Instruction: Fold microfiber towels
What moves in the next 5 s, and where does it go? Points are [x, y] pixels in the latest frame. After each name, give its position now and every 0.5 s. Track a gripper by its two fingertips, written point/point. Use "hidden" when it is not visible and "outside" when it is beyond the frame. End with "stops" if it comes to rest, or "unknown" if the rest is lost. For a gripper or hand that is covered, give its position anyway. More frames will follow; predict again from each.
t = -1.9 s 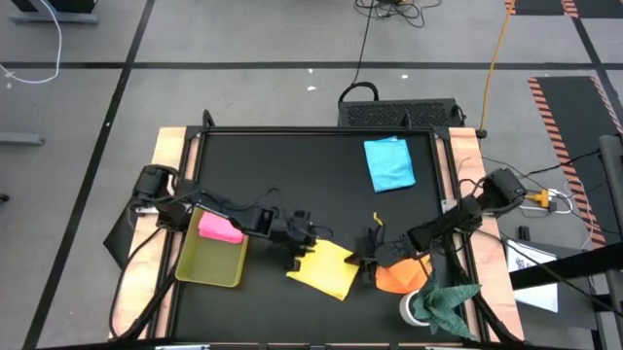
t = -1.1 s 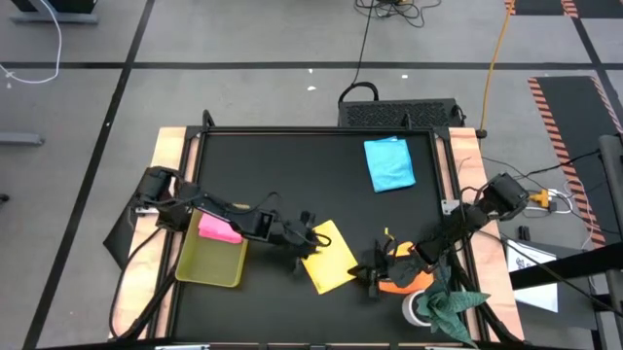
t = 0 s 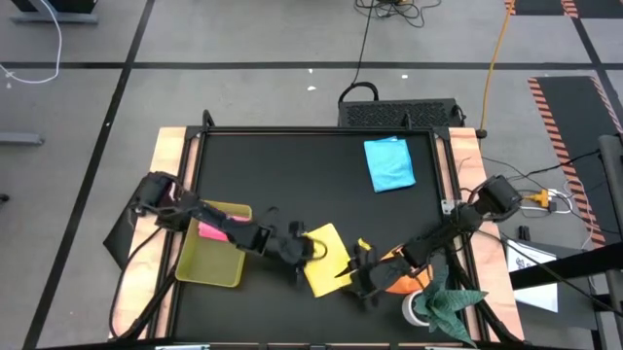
yellow towel: [325, 260] [323, 260] [324, 267] [325, 275] [322, 273] [319, 263] [327, 272] stops
left gripper: [317, 255]/[315, 260] [304, 248]/[302, 252] [314, 252]/[313, 256] [326, 253]/[324, 259] [320, 257]/[319, 259] [306, 259]/[305, 261] [316, 262]/[315, 264] [311, 271]/[310, 273] [306, 270]/[305, 272] [303, 267]/[302, 269] [310, 258]/[307, 270]
right gripper: [335, 276]/[341, 288] [326, 286]/[333, 294] [332, 293]/[334, 297] [333, 299]/[334, 302] [326, 286]/[328, 289] [318, 259]/[319, 262] [318, 254]/[319, 257] [312, 244]/[319, 261] [306, 240]/[314, 262] [306, 240]/[316, 260] [311, 235]/[318, 252]

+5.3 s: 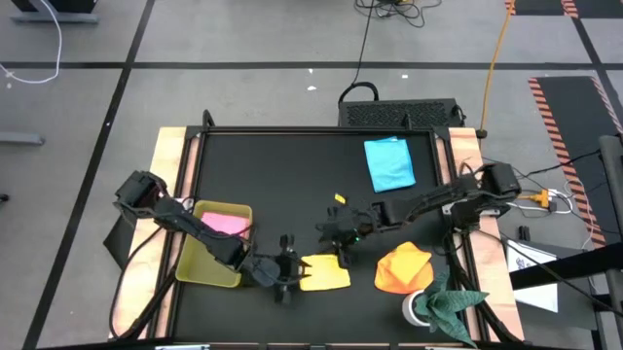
yellow towel: [323, 272] [323, 272] [317, 274] [311, 275] [304, 273] [296, 272] [295, 271] [292, 270] [288, 273] [278, 268] [241, 253]
left gripper: [312, 265]/[311, 276] [310, 266]/[306, 275] [303, 271]/[301, 276] [297, 275]/[296, 277] [291, 282]/[289, 283] [284, 288]/[283, 289] [300, 267]/[296, 274] [283, 261]/[280, 269] [278, 264]/[277, 269] [264, 262]/[263, 265] [225, 248]/[224, 251]
right gripper: [315, 227]/[319, 240] [334, 257]/[335, 260] [334, 263]/[335, 266] [334, 268]/[335, 271] [335, 273]/[336, 277] [336, 277]/[338, 282] stops

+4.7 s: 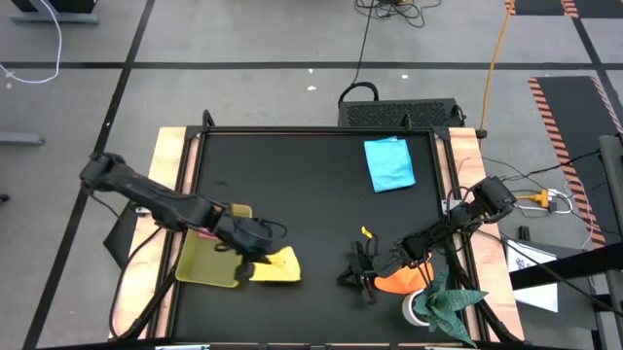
yellow towel: [273, 264] [220, 246] [210, 251] [213, 252] stops
left gripper: [255, 260]/[254, 262] [205, 240]/[204, 243] [199, 242]/[198, 245] [203, 241]/[202, 245] [209, 234]/[209, 243] [210, 234]/[208, 242] [207, 234]/[205, 240] [204, 239]/[203, 242] stops

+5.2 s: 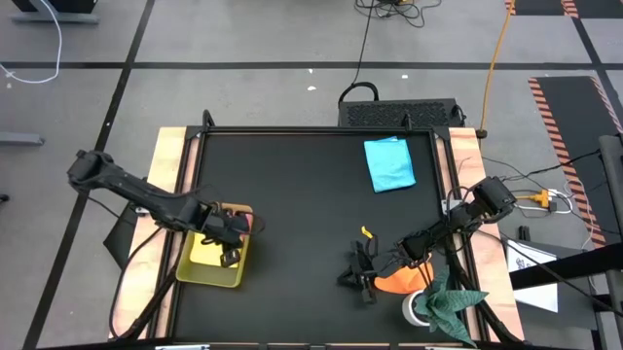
orange towel: [403, 268] [403, 268] [403, 268] [403, 269] [382, 264] [332, 247] [339, 254] [346, 261] [346, 260] [343, 256] [336, 247]
left gripper: [203, 241]/[202, 244] [273, 233]/[273, 236] [296, 253]/[296, 256] [306, 259]/[306, 262] [305, 259]/[305, 262] [305, 260]/[305, 262] [306, 262]/[306, 264] [307, 263]/[307, 266] [306, 263]/[306, 266] [312, 257]/[312, 262] [327, 240]/[329, 251]
right gripper: [337, 278]/[339, 283] [335, 277]/[337, 281] [353, 261]/[355, 268] [380, 258]/[383, 268] [375, 262]/[375, 266] [352, 253]/[352, 256] [345, 247]/[345, 255] [337, 242]/[338, 254] [339, 245]/[341, 252] [340, 244]/[342, 247] [337, 235]/[339, 239]

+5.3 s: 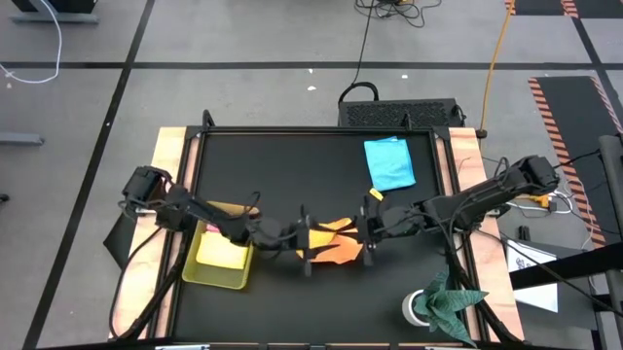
orange towel: [332, 241] [330, 241] [328, 240] [328, 243] [319, 261] [307, 277] [305, 279] [306, 267] [308, 254] stops
left gripper: [336, 230]/[340, 245] [338, 223]/[341, 237] [340, 220]/[342, 231] [333, 240]/[333, 242] [296, 289]/[294, 291] [282, 316]/[280, 318] [279, 317]/[277, 319] [283, 300]/[281, 303] [287, 284]/[285, 286] [290, 284]/[288, 287] [291, 296]/[289, 299]
right gripper: [336, 230]/[337, 233] [337, 228]/[338, 231] [338, 225]/[340, 229] [343, 227]/[347, 236] [354, 236]/[357, 249] [339, 245]/[343, 261] [321, 262]/[326, 275] [334, 256]/[338, 265] [347, 250]/[350, 256] [350, 240]/[352, 246] [346, 229]/[348, 236]

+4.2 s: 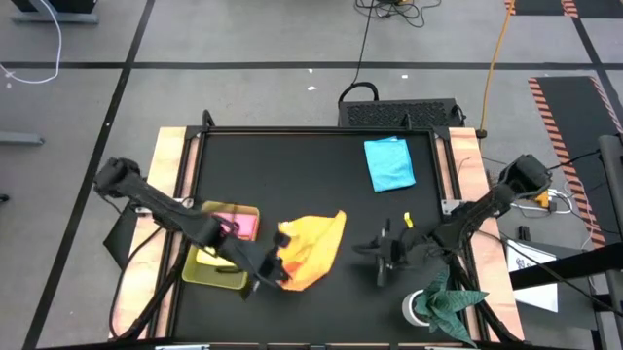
orange towel: [309, 249] [307, 250] [305, 251] [303, 252] [312, 237] [321, 239] [324, 239] [332, 207] [337, 202] [338, 224] [336, 235]
left gripper: [289, 277]/[287, 280] [290, 289]/[288, 292] [291, 301]/[289, 303] [292, 313]/[290, 315] [279, 268]/[278, 270] [254, 231]/[254, 234] [255, 225]/[255, 228] [267, 183]/[268, 186] [277, 202]/[278, 205] [275, 238]/[275, 241] [272, 248]/[271, 251]
right gripper: [352, 247]/[354, 252] [348, 236]/[350, 242] [345, 224]/[346, 232] [341, 213]/[342, 223] [349, 214]/[349, 218] [382, 217]/[382, 220] [390, 234]/[390, 237] [397, 191]/[396, 194] [393, 217]/[393, 220] [387, 259]/[387, 262] [375, 252]/[376, 257]

